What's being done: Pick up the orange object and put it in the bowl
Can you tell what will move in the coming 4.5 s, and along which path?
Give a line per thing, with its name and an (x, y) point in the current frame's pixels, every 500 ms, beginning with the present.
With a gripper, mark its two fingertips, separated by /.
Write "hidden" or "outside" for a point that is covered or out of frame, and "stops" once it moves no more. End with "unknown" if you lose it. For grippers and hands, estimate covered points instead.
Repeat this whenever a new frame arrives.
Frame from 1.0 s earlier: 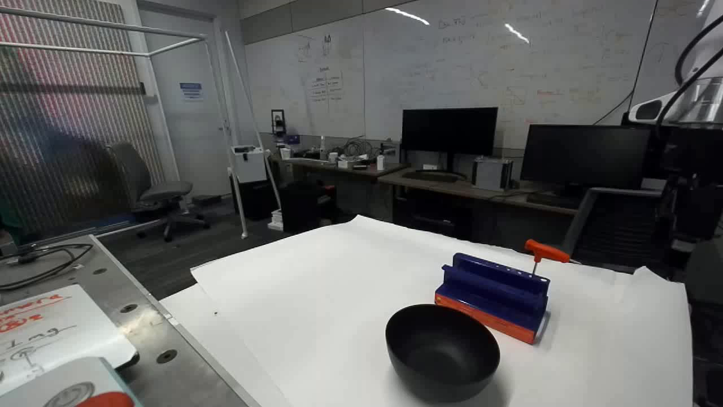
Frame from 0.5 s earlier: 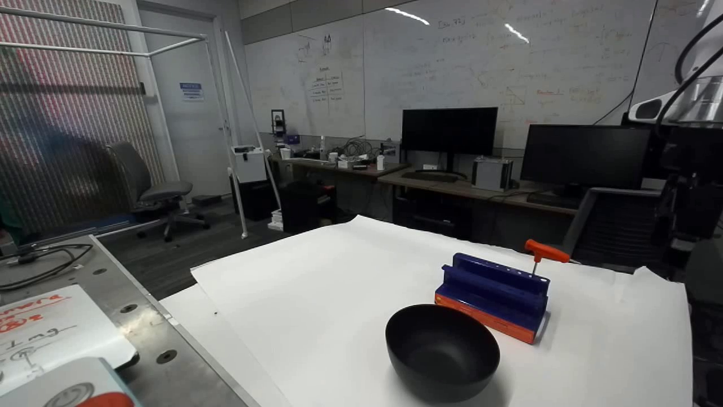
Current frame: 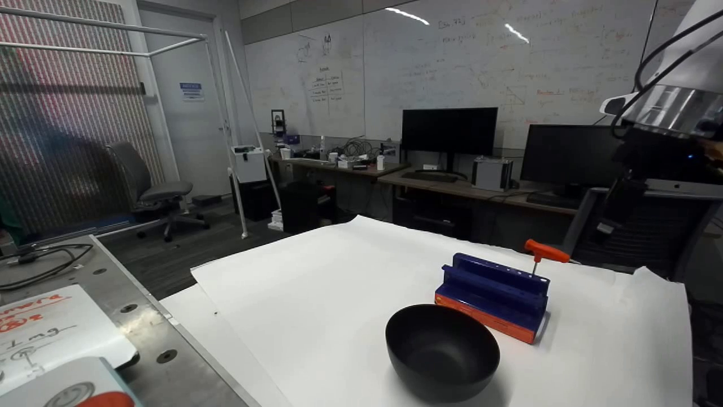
orange T-handle hex key: (540, 265) (540, 265) (541, 264) (544, 255) (547, 233) (551, 211) (524, 248) (495, 289) (472, 327) (486, 345)
gripper: (601, 229)/(597, 246) (568, 234)/(553, 248) (554, 248)/(543, 258) (551, 258)/(548, 261) (557, 236)/(554, 239) (561, 208)/(559, 208) (545, 249)/(544, 245) (502, 300)/(501, 299) (480, 330)/(479, 331) (480, 325)/(474, 327)

